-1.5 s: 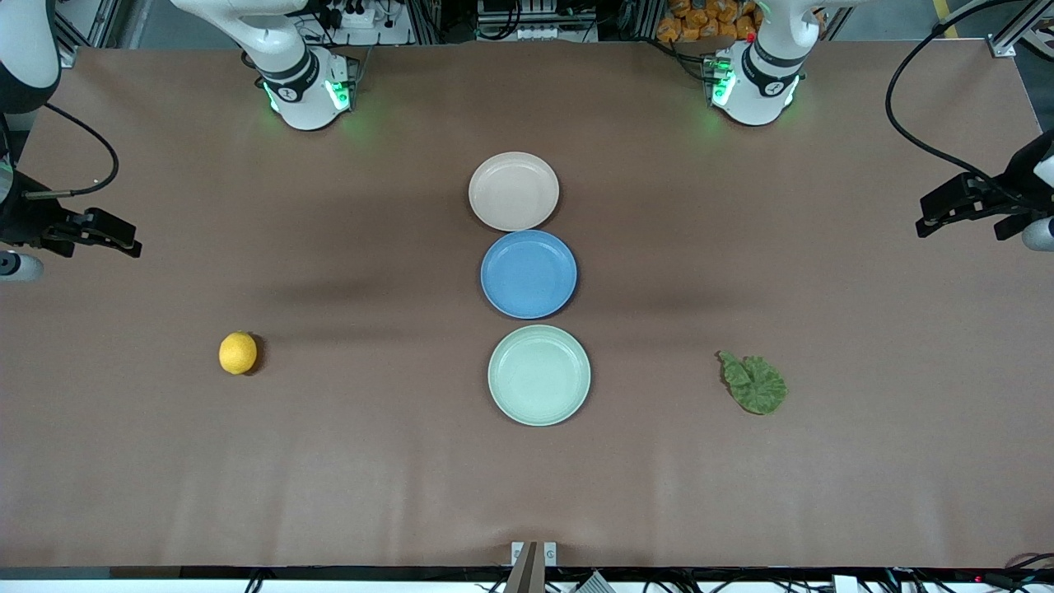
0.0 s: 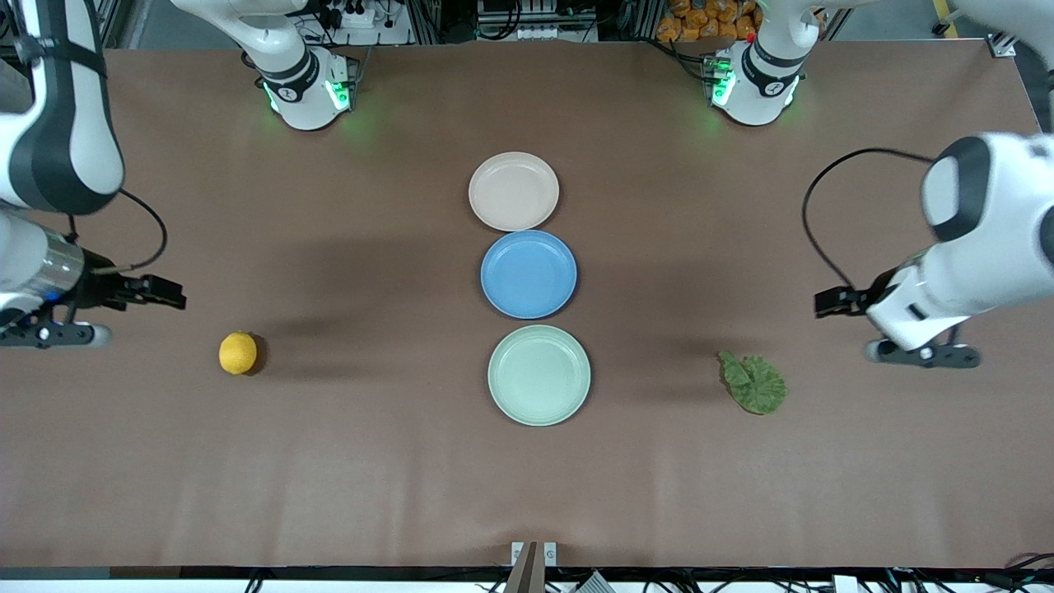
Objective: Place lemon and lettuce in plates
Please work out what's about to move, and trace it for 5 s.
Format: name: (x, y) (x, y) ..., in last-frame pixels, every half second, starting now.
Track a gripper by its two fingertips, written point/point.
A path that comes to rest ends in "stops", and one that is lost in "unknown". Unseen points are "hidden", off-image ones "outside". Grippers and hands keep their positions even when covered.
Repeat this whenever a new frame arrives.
yellow lemon: (239, 352) (239, 352) (239, 352) (239, 352) (239, 353) (246, 355) (270, 358) (294, 359) (298, 359) (300, 356) (333, 342)
green lettuce leaf: (753, 382) (753, 382) (753, 382) (753, 382) (753, 382) (753, 383) (755, 388) (738, 395) (670, 389) (593, 377) (564, 367)
robot's left gripper: (819, 314)/(875, 318) (774, 339)/(823, 345) (750, 363)/(796, 368) (728, 375)/(773, 380) (737, 379)/(770, 382) (736, 379)/(762, 380) (748, 387)/(750, 387) (734, 396)/(736, 396) (652, 384)/(654, 384) (584, 376)/(586, 376) (551, 362)/(555, 362)
robot's right gripper: (128, 306)/(183, 304) (158, 338)/(208, 337) (188, 343)/(234, 342) (204, 345)/(246, 345) (216, 350)/(256, 351) (232, 353)/(261, 353) (262, 355)/(292, 355) (284, 356)/(315, 357) (286, 356)/(317, 356) (287, 354)/(318, 355) (315, 341)/(346, 343)

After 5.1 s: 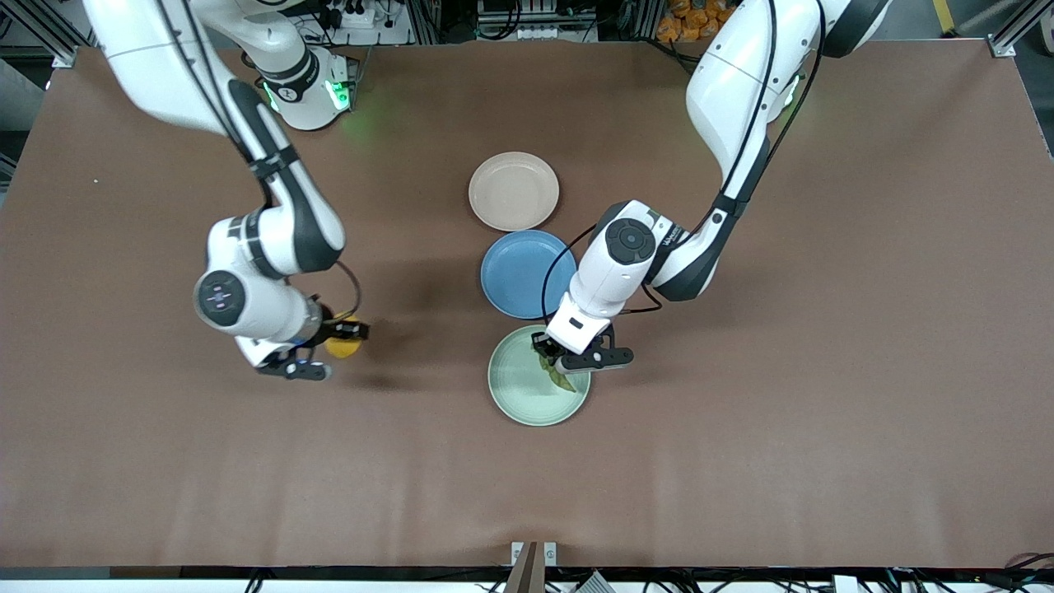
yellow lemon: (343, 338) (407, 284) (471, 231) (516, 189) (519, 174) (513, 179) stops
robot's left gripper: (549, 362)/(555, 361) (550, 370)/(587, 365) (643, 375)/(696, 369) (735, 357)/(794, 351) (820, 312)/(884, 308) (843, 258)/(910, 254) (873, 228)/(943, 224) (899, 226)/(969, 222) stops
robot's right gripper: (332, 332)/(362, 335) (408, 276)/(439, 283) (456, 222)/(488, 230) (515, 172)/(543, 180) (506, 167)/(534, 174) (496, 169)/(532, 181) (495, 182)/(533, 197) (433, 250)/(475, 259) (351, 298)/(395, 301) (265, 323)/(312, 320) (215, 305)/(268, 299)

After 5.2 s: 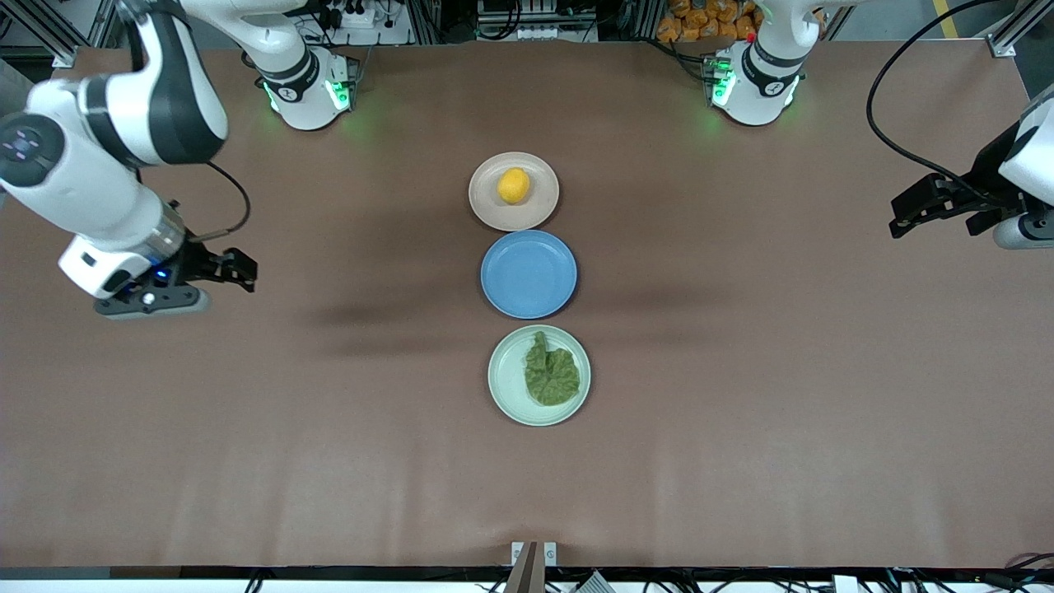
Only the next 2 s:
robot's right gripper: (194, 295)/(251, 288) (135, 269)/(198, 264) (65, 245)/(132, 240) (57, 225)/(123, 219) (46, 227)/(113, 222)

